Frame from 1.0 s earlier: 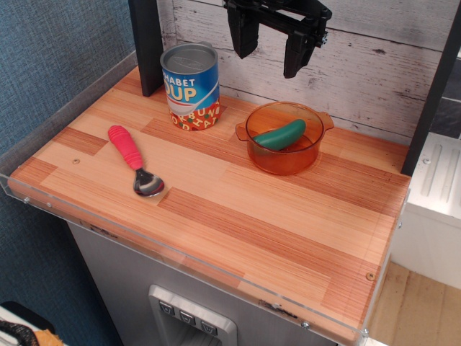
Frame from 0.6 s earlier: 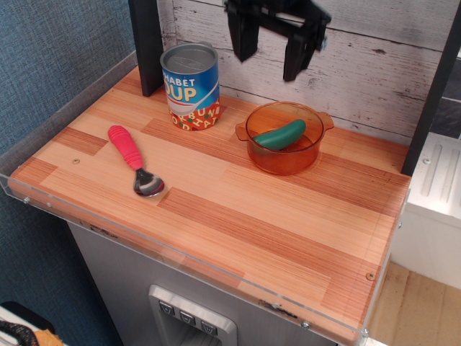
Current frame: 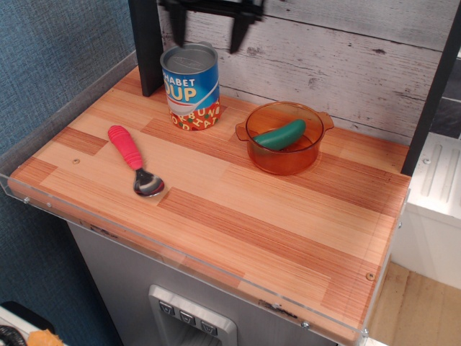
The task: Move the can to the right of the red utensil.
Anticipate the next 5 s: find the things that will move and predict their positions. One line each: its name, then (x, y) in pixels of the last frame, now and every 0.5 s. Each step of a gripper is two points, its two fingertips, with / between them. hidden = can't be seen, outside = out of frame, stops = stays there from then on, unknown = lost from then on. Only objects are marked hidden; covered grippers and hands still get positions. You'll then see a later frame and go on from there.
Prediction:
alphabet soup can: (191, 86) (191, 86) (191, 86) (191, 87) (193, 90) (191, 101) (193, 113) (191, 125) (191, 136) (190, 151) (190, 169)
black robot gripper: (180, 47)/(233, 53) (151, 33)/(200, 31) (147, 44)/(190, 38) (145, 54)/(185, 45) (151, 60)/(192, 53) (146, 74)/(191, 67) (148, 81)/(195, 78) (142, 88)/(191, 87) (141, 97)/(192, 96) (146, 111)/(198, 109) (153, 130)/(208, 129)

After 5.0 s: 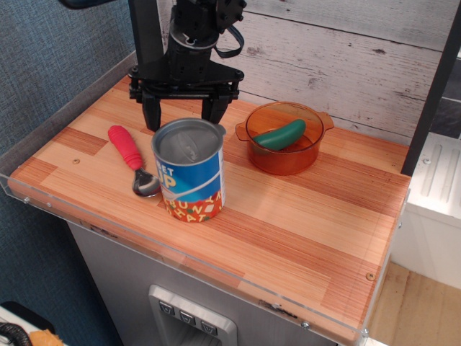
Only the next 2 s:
alphabet soup can: (190, 169) (194, 186) (202, 202) (206, 204) (207, 205)
black robot gripper: (153, 130)/(208, 129) (156, 146)/(213, 143) (166, 158)/(225, 153) (185, 122)/(244, 122) (196, 86)/(253, 88)

